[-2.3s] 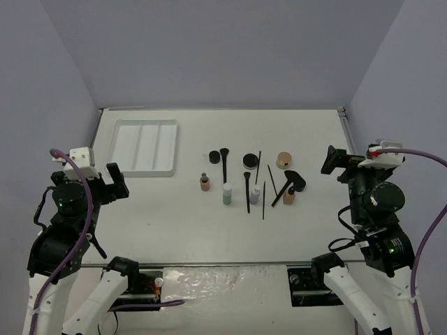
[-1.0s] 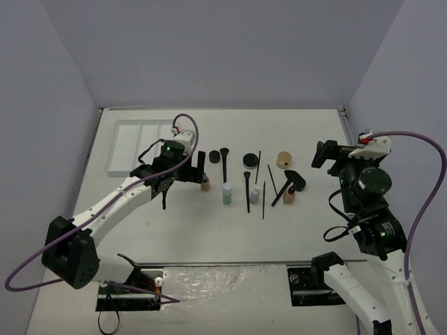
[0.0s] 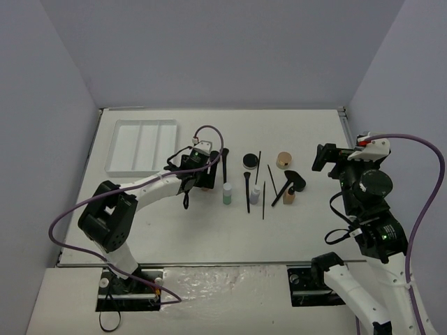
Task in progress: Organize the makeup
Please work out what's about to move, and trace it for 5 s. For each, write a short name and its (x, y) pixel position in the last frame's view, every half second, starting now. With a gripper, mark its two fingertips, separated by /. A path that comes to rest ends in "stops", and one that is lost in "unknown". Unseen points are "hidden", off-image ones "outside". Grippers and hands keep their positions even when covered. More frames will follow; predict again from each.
round beige foundation bottle: (205, 183) (201, 178) hidden (166, 128) (166, 127) (166, 126) (166, 126) hidden (166, 126) stops
robot's left gripper: (196, 179)/(212, 182) (201, 179)/(207, 180) (180, 127)/(187, 128) (165, 123)/(172, 123) (161, 121)/(166, 121) (164, 124)/(170, 124) (162, 124)/(178, 124) (162, 129)/(183, 130) (209, 167)/(230, 177) (216, 186)/(236, 195) (224, 193)/(230, 196)
robot's right gripper: (319, 145)/(351, 148) (323, 148)/(355, 150) (317, 150)/(349, 150) (308, 149)/(339, 149) (307, 153)/(337, 153) (306, 153)/(336, 154) (306, 154)/(335, 154) (304, 155)/(335, 154) (299, 159)/(328, 154) (300, 165)/(329, 158) (300, 166)/(330, 160)

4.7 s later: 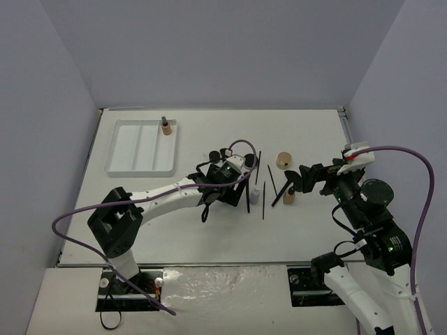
robot's left gripper: (217, 190)/(235, 197) (224, 193)/(230, 196) (205, 171)/(211, 172) (163, 130)/(168, 130) (161, 138)/(166, 138) (165, 136)/(170, 136) (159, 140)/(176, 138) (178, 140)/(198, 143) (231, 182)/(248, 194) (248, 188)/(262, 199) (252, 190)/(262, 198)

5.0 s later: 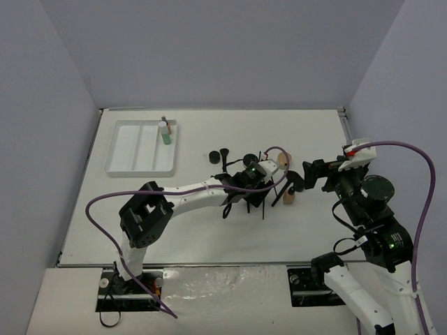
robot's left gripper: (252, 191)/(262, 198) (255, 193)/(259, 196) (214, 145)/(220, 146) (164, 133)/(170, 132) (160, 139)/(166, 138) (162, 142)/(167, 142) (158, 144)/(172, 142) (197, 146)/(216, 150) (255, 183)/(270, 196) (254, 182)/(270, 194) (193, 168)/(214, 172)
robot's right gripper: (304, 162)/(334, 156) (304, 162)/(334, 156) (300, 161)/(329, 155) (299, 158)/(328, 153) (296, 156)/(325, 152) (296, 155)/(325, 151) (298, 156)/(327, 152) (298, 157)/(327, 152) (301, 155)/(331, 150) (303, 153)/(331, 152) (281, 183)/(305, 189)

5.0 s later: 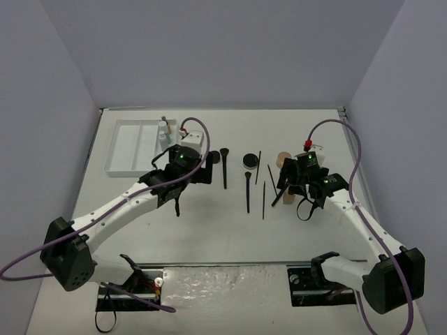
square foundation bottle with black cap: (289, 196) (289, 196) (289, 196) hidden hidden hidden (196, 186) (196, 186) (196, 186) hidden (196, 186)
robot's left gripper: (188, 167)/(210, 171) (168, 170)/(189, 172) (167, 170)/(188, 172) (163, 169)/(184, 171) (140, 177)/(163, 176) (136, 186)/(159, 185) (141, 185)/(163, 185) (163, 184)/(183, 186) (183, 181)/(201, 185) (190, 182)/(202, 186) (195, 184)/(201, 186)
robot's right gripper: (281, 184)/(305, 190) (280, 193)/(294, 198) (285, 194)/(292, 196) (270, 182)/(277, 182) (199, 181)/(204, 177) (193, 187)/(197, 183) (189, 180)/(208, 164) (254, 143)/(284, 136) (293, 143)/(325, 143) stops

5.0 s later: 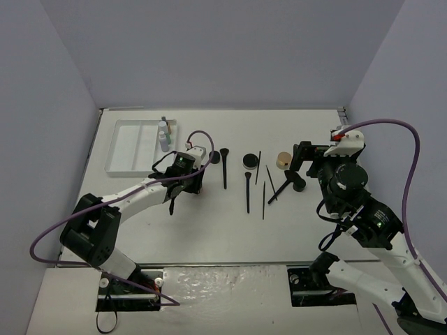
square foundation bottle with black cap: (196, 186) hidden (163, 149) (163, 152) (164, 153) hidden (164, 154) stops
large black powder brush: (224, 166) (224, 166) (224, 166) (224, 166) (224, 166) (224, 166) (224, 166) (224, 166) (225, 166) (193, 150) (140, 123)
robot's left gripper: (195, 184)/(201, 186) (178, 155)/(184, 156) (160, 148)/(166, 148) (161, 151)/(167, 151) (156, 154)/(172, 154) (171, 151)/(190, 150) (212, 167)/(227, 168) (219, 174)/(230, 174) (227, 176)/(229, 176) (202, 136)/(204, 136) (139, 127)/(141, 127)
robot's right gripper: (294, 145)/(327, 146) (293, 146)/(325, 145) (292, 146)/(325, 145) (291, 146)/(324, 145) (290, 147)/(322, 145) (288, 147)/(320, 145) (290, 149)/(322, 147) (291, 151)/(323, 148) (290, 151)/(322, 148) (289, 151)/(321, 148) (286, 152)/(317, 148)

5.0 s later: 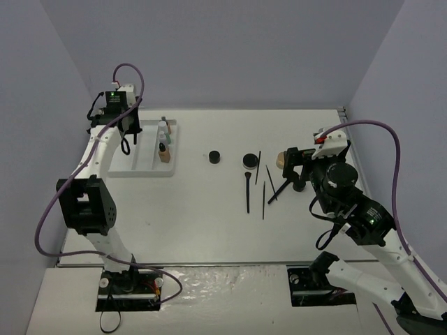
large black powder brush: (136, 121) (142, 136) (144, 141) stops
medium black makeup brush: (248, 191) (248, 191) (248, 191) (248, 191) (248, 191) (247, 191) (237, 184) (200, 156) (136, 136) (140, 142) (140, 146)
robot's left gripper: (139, 129)/(140, 128) (144, 145)/(145, 145) (140, 146)/(149, 146) (126, 133)/(139, 131) (209, 170)/(224, 171) (242, 188)/(255, 190) (244, 196)/(244, 196) (193, 150)/(194, 150) (137, 140)/(138, 140) (141, 144)/(144, 144) (133, 143)/(143, 142)
robot's right gripper: (285, 152)/(317, 148) (284, 152)/(316, 147) (283, 152)/(314, 147) (283, 152)/(314, 146) (282, 153)/(313, 147) (290, 153)/(321, 148) (289, 155)/(320, 150) (275, 154)/(304, 150) (266, 159)/(293, 159) (265, 178)/(289, 182) (268, 190)/(286, 197)

